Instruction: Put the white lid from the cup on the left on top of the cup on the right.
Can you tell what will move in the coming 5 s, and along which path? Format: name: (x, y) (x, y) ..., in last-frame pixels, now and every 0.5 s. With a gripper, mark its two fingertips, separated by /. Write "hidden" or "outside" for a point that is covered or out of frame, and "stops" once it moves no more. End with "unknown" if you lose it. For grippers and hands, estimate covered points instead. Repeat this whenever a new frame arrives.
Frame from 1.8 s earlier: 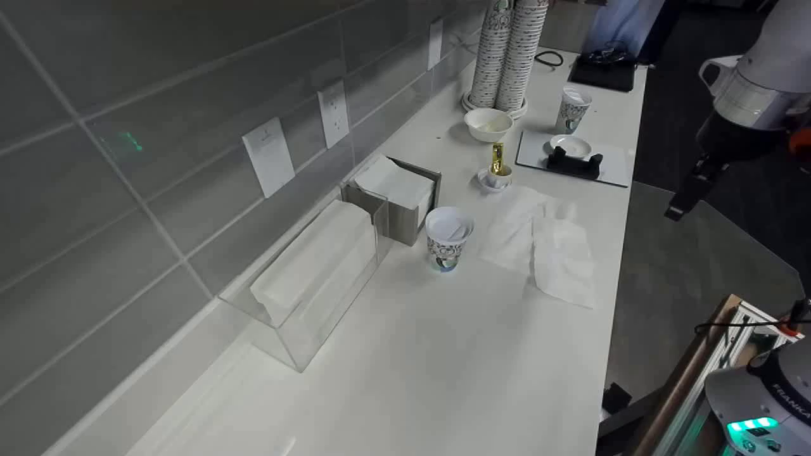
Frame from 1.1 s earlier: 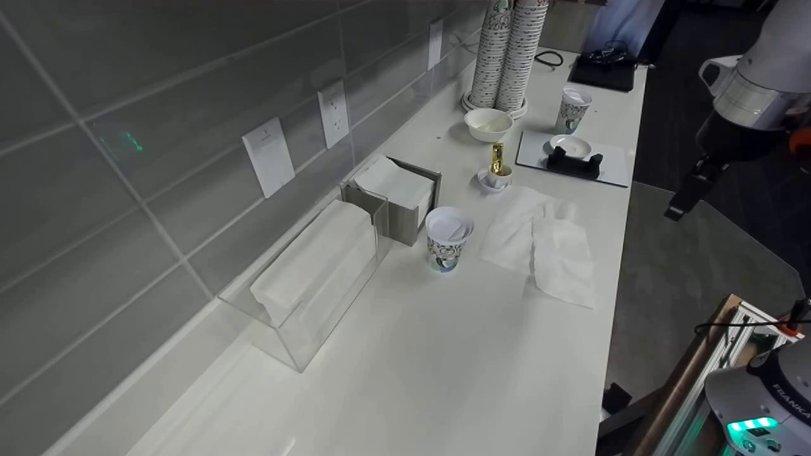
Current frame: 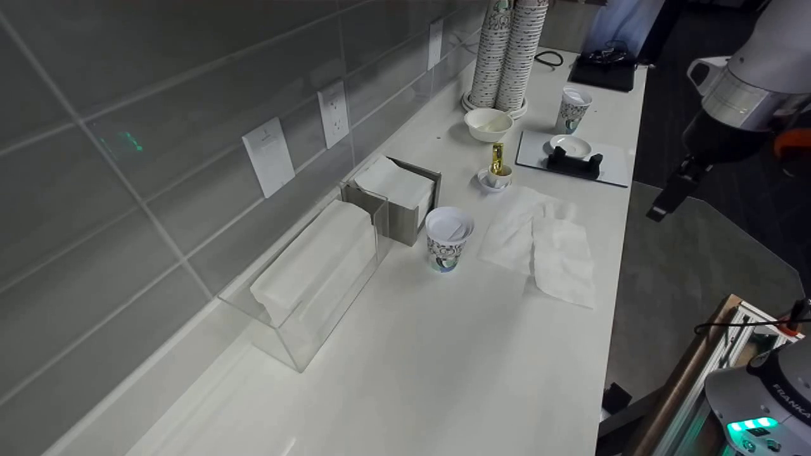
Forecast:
white cup lid: (449, 224) (449, 224) (449, 224) (449, 224) (449, 224) (449, 224) (449, 224) (447, 224) (445, 221) (470, 170) (499, 113)
gripper: (676, 185)/(652, 214) (602, 199)/(579, 218) (543, 198)/(514, 209) (513, 218)/(489, 246) (486, 215)/(472, 255) (457, 215)/(449, 255) (445, 234)/(441, 264) (435, 241)/(434, 250) (434, 239)/(434, 239) (439, 211)/(439, 212) (476, 129)/(476, 129)

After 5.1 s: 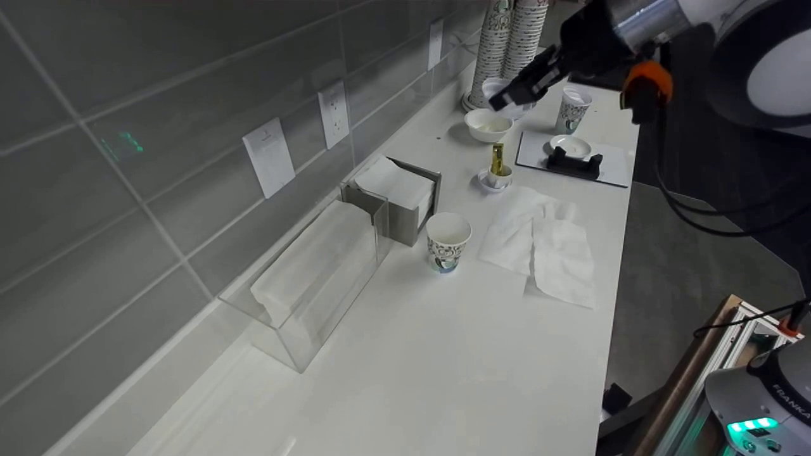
white cup lid: (507, 98) (567, 54) (601, 55) (597, 57) (579, 59) (553, 73) (550, 92) (549, 97) (559, 79) (573, 72) (583, 76)
gripper: (495, 100)/(495, 100) (556, 46)/(556, 46) (594, 46)/(594, 46) (592, 48)/(592, 48) (572, 48)/(571, 48) (537, 66)/(537, 66) (535, 86)/(534, 86) (534, 91)/(534, 91) (544, 71)/(544, 71) (560, 63)/(559, 63) (572, 65)/(572, 65)

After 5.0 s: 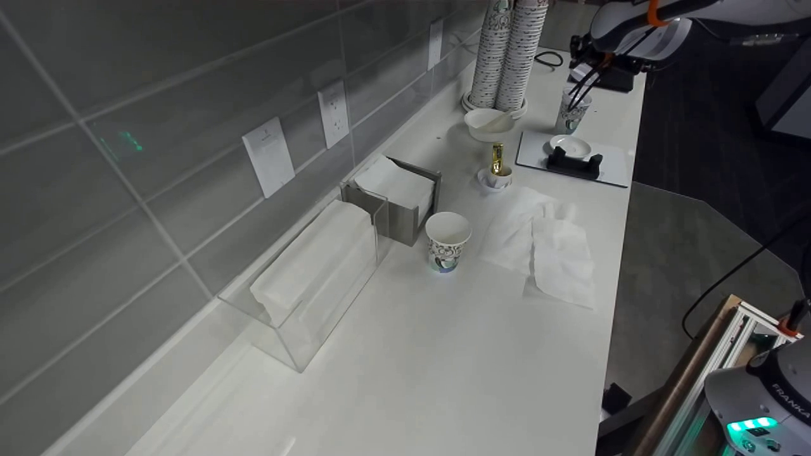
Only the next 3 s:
white cup lid: (583, 76) (580, 84) (578, 90) stops
gripper: (572, 65)/(572, 65) (570, 74)/(570, 73) (570, 78)/(570, 78) (574, 81)/(565, 78) (564, 77)/(540, 71) (589, 85)/(556, 90) (593, 101)/(562, 110)

